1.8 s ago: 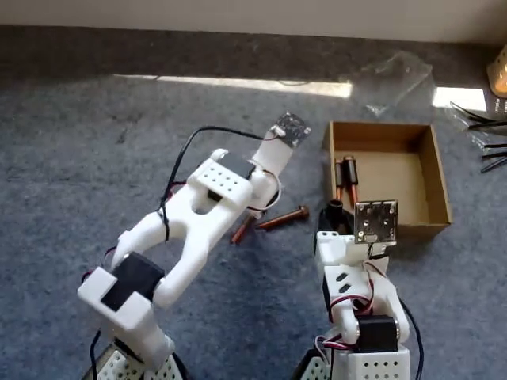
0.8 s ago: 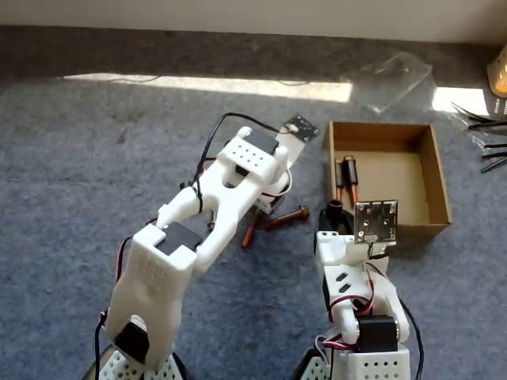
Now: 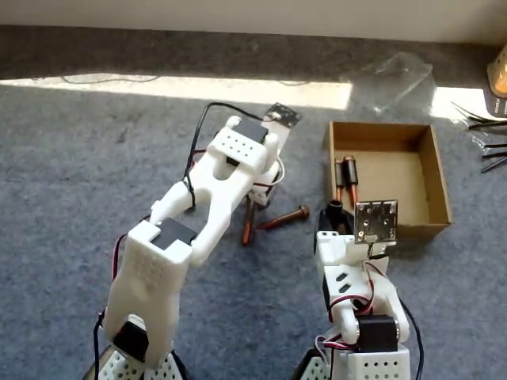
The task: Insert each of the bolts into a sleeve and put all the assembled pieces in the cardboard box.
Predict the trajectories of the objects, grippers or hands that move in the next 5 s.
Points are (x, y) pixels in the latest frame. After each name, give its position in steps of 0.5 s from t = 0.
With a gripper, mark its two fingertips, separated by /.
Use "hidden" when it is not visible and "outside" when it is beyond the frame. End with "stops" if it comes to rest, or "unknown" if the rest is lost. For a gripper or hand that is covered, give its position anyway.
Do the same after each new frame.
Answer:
copper bolt: (250, 219) (250, 219) (250, 219) (243, 217) (238, 215) (244, 215) (226, 205) (204, 189) (192, 175) (186, 155) (199, 140)
black sleeve: (334, 211) (334, 211) (334, 211) (334, 211) (334, 211) (334, 209) (316, 205) (287, 201) (260, 199) (254, 201) (255, 202)
left gripper: (238, 198)/(256, 206) (238, 199)/(255, 205) (239, 199)/(255, 203) (239, 199)/(250, 203) (239, 199)/(247, 203) (248, 200)/(255, 206) (230, 189)/(238, 194) (205, 174)/(214, 178) (188, 164)/(198, 167) (180, 146)/(192, 148) (190, 129)/(205, 133)
right gripper: (325, 211)/(343, 211) (325, 211)/(343, 211) (325, 211)/(343, 211) (325, 211)/(343, 211) (325, 211)/(343, 211) (325, 209)/(343, 210) (306, 205)/(324, 204) (277, 202)/(296, 197) (249, 200)/(268, 192) (244, 202)/(263, 194) (244, 202)/(264, 195)

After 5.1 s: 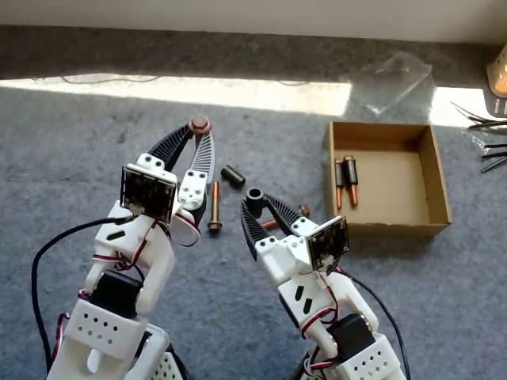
copper bolt: (202, 137) (202, 132) (225, 144) (238, 153) (236, 160) (241, 167) (246, 170) (246, 169) (248, 166) (254, 163) (259, 161)
left gripper: (193, 126)/(208, 130) (190, 122)/(209, 125) (214, 134)/(232, 138) (229, 143)/(247, 148) (226, 151)/(244, 156) (228, 157)/(246, 163) (233, 159)/(251, 166) (234, 158)/(253, 164) (237, 156)/(255, 161) (245, 154)/(262, 159) (252, 153)/(268, 157)

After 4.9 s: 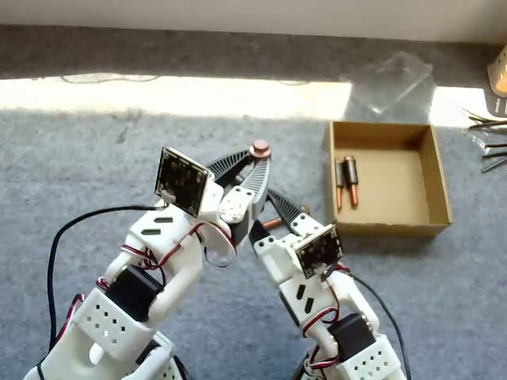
copper bolt: (259, 161) (258, 161) (258, 165) (258, 172) (259, 177) (265, 180) (267, 187) (286, 185) (306, 190) (319, 205) (336, 199)
black sleeve: (254, 199) (254, 199) (255, 199) (258, 197) (261, 196) (265, 192) (267, 194) (286, 188) (306, 193) (319, 209) hidden
left gripper: (252, 153)/(268, 157) (251, 153)/(267, 157) (251, 157)/(266, 161) (251, 164)/(267, 169) (252, 169)/(267, 176) (251, 169)/(272, 179) (249, 167)/(281, 181) (216, 152)/(233, 158) (178, 147)/(182, 148) (153, 155)/(156, 156) (140, 163)/(144, 164)
right gripper: (245, 199)/(264, 189) (245, 199)/(264, 189) (246, 199)/(265, 189) (249, 197)/(268, 188) (251, 195)/(271, 187) (256, 191)/(275, 183) (257, 192)/(276, 184) (275, 185)/(296, 180) (295, 190)/(316, 187) (309, 206)/(329, 205) (327, 197)/(345, 196)

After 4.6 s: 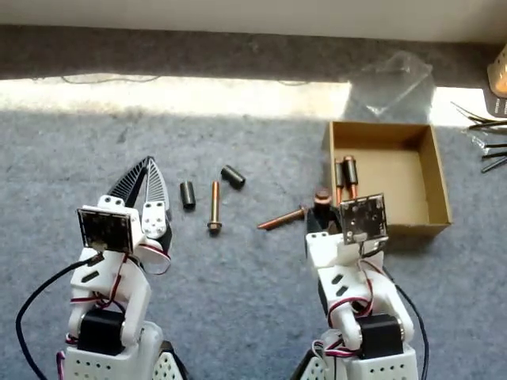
copper bolt: (322, 208) (340, 196) (358, 184) (364, 183) (362, 189) stops
black sleeve: (322, 212) hidden hidden hidden hidden hidden hidden hidden hidden (361, 184) (361, 184)
left gripper: (147, 157)/(151, 158) (138, 165)/(142, 165) (128, 173)/(132, 173) (124, 177)/(128, 177) stops
right gripper: (311, 210)/(331, 208) (330, 194)/(349, 193) (350, 177)/(366, 177) (357, 174)/(372, 175) (355, 180)/(370, 181) (354, 182)/(369, 184) (354, 182)/(370, 184) (353, 179)/(372, 181) (353, 165)/(374, 167) (353, 145)/(376, 146) (301, 141)/(324, 136)

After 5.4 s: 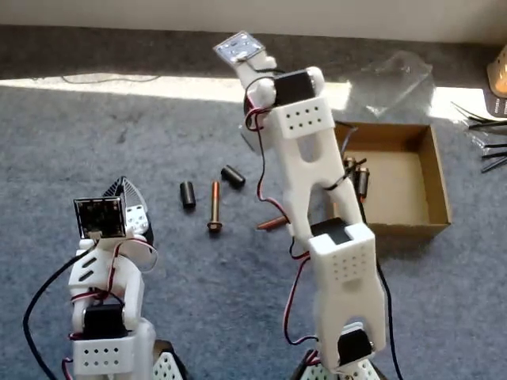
black sleeve: (233, 177) hidden hidden hidden hidden hidden hidden hidden hidden (288, 159) (306, 178)
left gripper: (121, 177)/(125, 177) (111, 178)/(115, 178) (102, 179)/(106, 179) (102, 179)/(106, 179) (102, 178)/(106, 178) (100, 174)/(104, 174) (100, 174)/(104, 174) (100, 174)/(104, 174) (111, 173)/(115, 173) (122, 172)/(126, 172) (135, 173)/(139, 173)
right gripper: (260, 152)/(281, 143) (241, 167)/(261, 157) (226, 179)/(245, 168) (225, 180)/(244, 168) (225, 182)/(241, 171) (229, 178)/(241, 168) (238, 160)/(251, 151) (246, 142)/(261, 134) (259, 154)/(276, 144) (271, 165)/(292, 154) (295, 187)/(316, 176)

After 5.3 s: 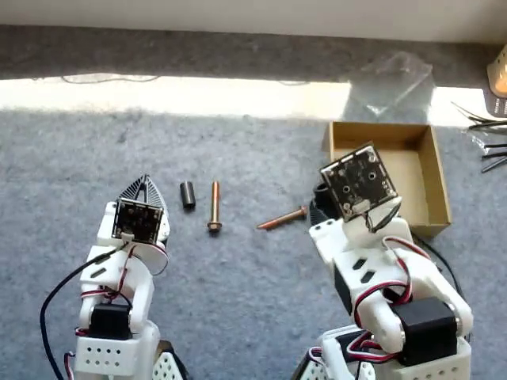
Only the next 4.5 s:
black sleeve: (324, 196) (325, 213) (340, 223) (334, 222) (336, 217) (349, 215) (366, 220) (395, 222) (409, 225) (413, 230)
left gripper: (144, 175)/(148, 175) (160, 180)/(164, 180) (156, 180)/(160, 180) (168, 191)/(172, 191) (191, 206)/(195, 208) (205, 207)/(209, 210) (223, 203)/(227, 207) (245, 199)/(249, 203) (263, 197)/(269, 202) (278, 195)/(286, 202)
right gripper: (313, 203)/(334, 195) (312, 215)/(335, 211) (327, 222)/(351, 218) (321, 221)/(344, 218) (325, 216)/(346, 215) (338, 214)/(359, 215) (355, 217)/(376, 221) (384, 217)/(404, 225) (397, 219)/(418, 229) (401, 223)/(422, 233)

